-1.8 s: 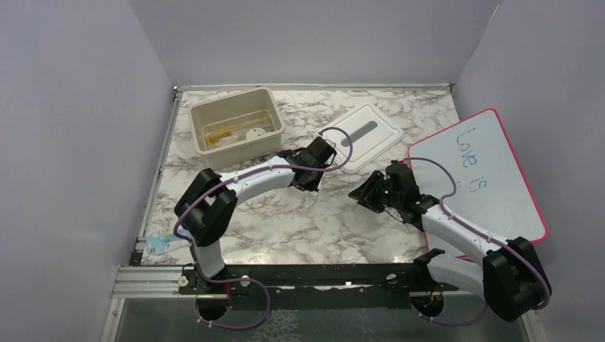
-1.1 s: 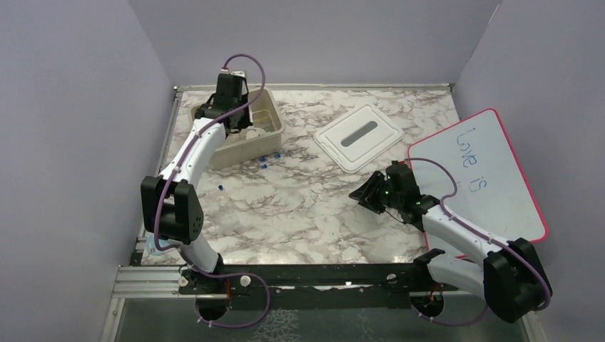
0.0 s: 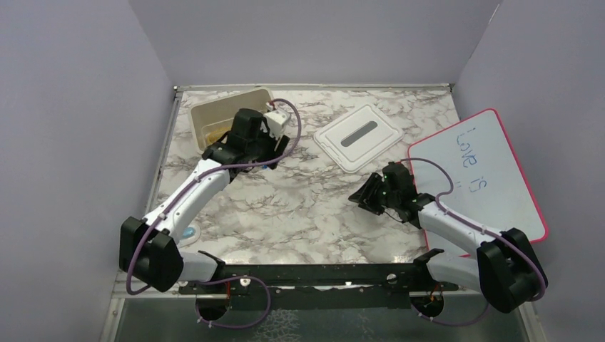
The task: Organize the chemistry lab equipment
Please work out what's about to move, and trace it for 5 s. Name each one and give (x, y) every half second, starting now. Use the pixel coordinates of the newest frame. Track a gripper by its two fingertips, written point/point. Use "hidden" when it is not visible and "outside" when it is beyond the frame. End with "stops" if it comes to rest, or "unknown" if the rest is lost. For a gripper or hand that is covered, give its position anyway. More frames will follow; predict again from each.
robot's left gripper: (266, 145)/(282, 156) (270, 171)/(276, 181) (256, 155)/(261, 163) (251, 161)/(257, 169) (255, 167)/(259, 173) (252, 169)/(256, 175) (256, 170)/(260, 176) (259, 173)/(264, 180) (256, 163)/(262, 171) (253, 165)/(258, 173) (257, 172)/(261, 177)

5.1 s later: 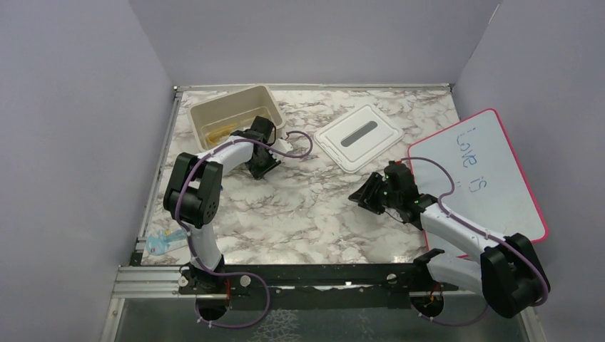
blue-capped test tube: hidden (273, 164) hidden (273, 164) (273, 164) (273, 164) (272, 164) (279, 169) (323, 175) stops
robot's left gripper: (257, 173)/(261, 178) (252, 164)/(258, 173) (249, 159)/(258, 171) (247, 160)/(257, 172) (252, 163)/(259, 171) (254, 166)/(260, 172) (258, 170)/(262, 174) (267, 176)/(269, 178) (309, 182)/(310, 184) (319, 179)/(321, 181) (319, 179)/(321, 181)
robot's right gripper: (350, 197)/(358, 203) (350, 197)/(358, 203) (350, 197)/(358, 203) (350, 197)/(358, 203) (350, 197)/(358, 203) (350, 197)/(358, 203) (349, 194)/(357, 200) (348, 194)/(356, 199) (335, 176)/(343, 179) (322, 167)/(329, 169) (321, 169)/(324, 169)

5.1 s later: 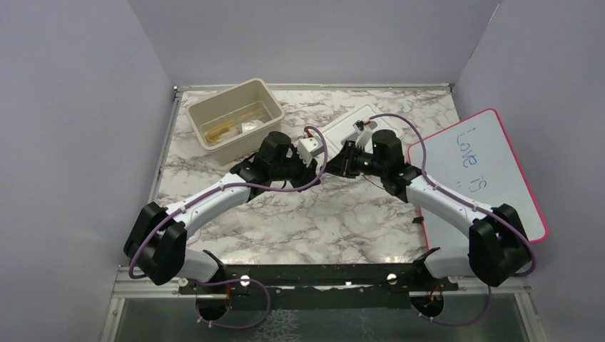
blue-capped test tube: (326, 172) (318, 164) (263, 176) (230, 186) (212, 193) (212, 196) (212, 198) hidden hidden hidden hidden
robot's left gripper: (319, 179)/(321, 182) (295, 152)/(309, 166) (195, 97)/(227, 98) (164, 99)/(200, 96) (143, 102)/(181, 97) (141, 103)/(179, 98) (142, 103)/(181, 98) (148, 102)/(188, 98) (162, 102)/(203, 101) stops
robot's right gripper: (321, 168)/(323, 169) (319, 158)/(321, 158) (260, 171)/(263, 170) (222, 181)/(225, 179) (216, 190)/(219, 188) (218, 191)/(221, 189) (218, 194)/(221, 192) (215, 197)/(226, 188) (213, 190)/(227, 181) (212, 197)/(226, 187) (220, 198)/(229, 191)

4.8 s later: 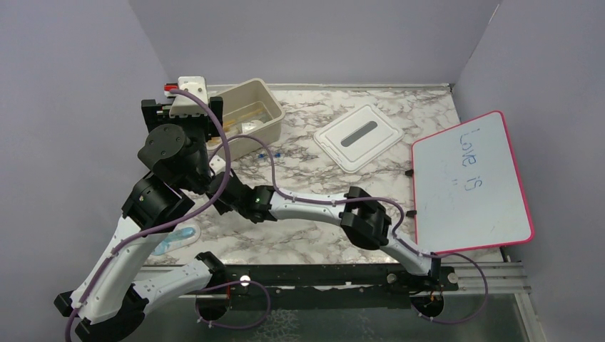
blue-capped test tube: (269, 157) (269, 157) (269, 157) (269, 157) hidden hidden hidden hidden hidden hidden (286, 166)
robot's left gripper: (163, 103)/(203, 102) (163, 103)/(203, 102) (163, 103)/(203, 102) (191, 108)/(229, 111) (261, 148)/(277, 158) (269, 147)/(282, 160) (272, 152)/(277, 157) (271, 154)/(277, 161) (278, 164)/(280, 166) (274, 171)/(279, 176) (279, 176)/(280, 177)
robot's right gripper: (216, 201)/(228, 191) (221, 194)/(229, 188) (221, 196)/(233, 188) (260, 164)/(273, 163) (313, 160)/(323, 163) (334, 167)/(342, 171) (333, 166)/(341, 170) (332, 167)/(340, 170) (333, 168)/(341, 171) (333, 168)/(341, 171) (329, 173)/(338, 176)

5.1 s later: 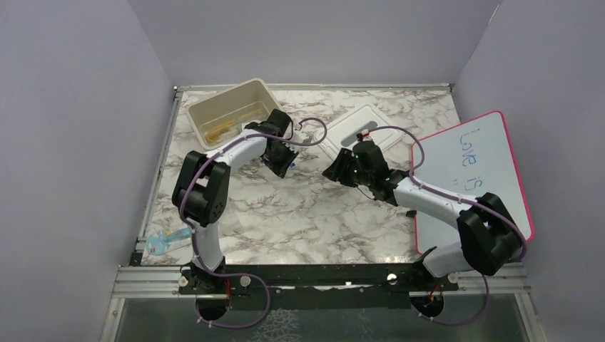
blue-capped test tube: (286, 166) (306, 162) (307, 162) (307, 161) (294, 160) (249, 178) (224, 192) (216, 200) (217, 202) hidden hidden
robot's left gripper: (282, 175)/(284, 177) (298, 173)/(299, 174) (299, 171)/(301, 173) (299, 171)/(301, 173) (268, 123)/(284, 138) (212, 94)/(239, 100) (168, 97)/(201, 97) (166, 99)/(200, 98) stops
robot's right gripper: (324, 173)/(334, 176) (307, 160)/(318, 164) (305, 160)/(310, 162) (306, 159)/(307, 159) (301, 154)/(303, 154) (244, 176)/(247, 174) (226, 194)/(228, 192) (220, 195)/(222, 192) (220, 196)/(223, 194) stops

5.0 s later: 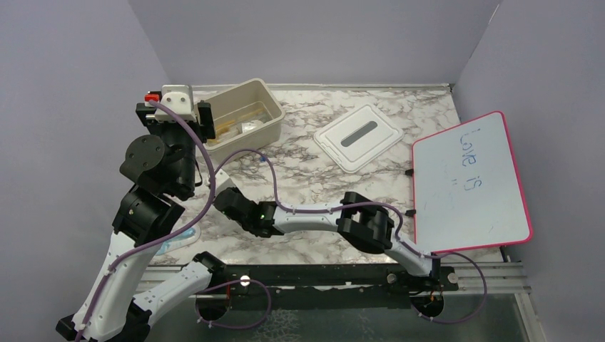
blue-capped test tube: (265, 165) (265, 165) (265, 165) (265, 165) (265, 165) (265, 166) (269, 167) (284, 164) (301, 164) stops
robot's left gripper: (170, 100)/(204, 100) (176, 99)/(212, 101) (232, 117)/(259, 129) (259, 158)/(268, 167) (254, 156)/(261, 165) (259, 166)/(260, 168) (264, 173)/(267, 176) (275, 172)/(277, 174) (292, 165)/(293, 167) stops
robot's right gripper: (221, 200)/(227, 196) (222, 200)/(234, 190) (278, 190)/(289, 187) (303, 193)/(312, 193) (305, 192)/(313, 192) (306, 192)/(314, 192) (307, 192)/(315, 192) (307, 186)/(317, 186) (308, 159)/(319, 161) (297, 159)/(305, 161) (296, 161)/(302, 162)

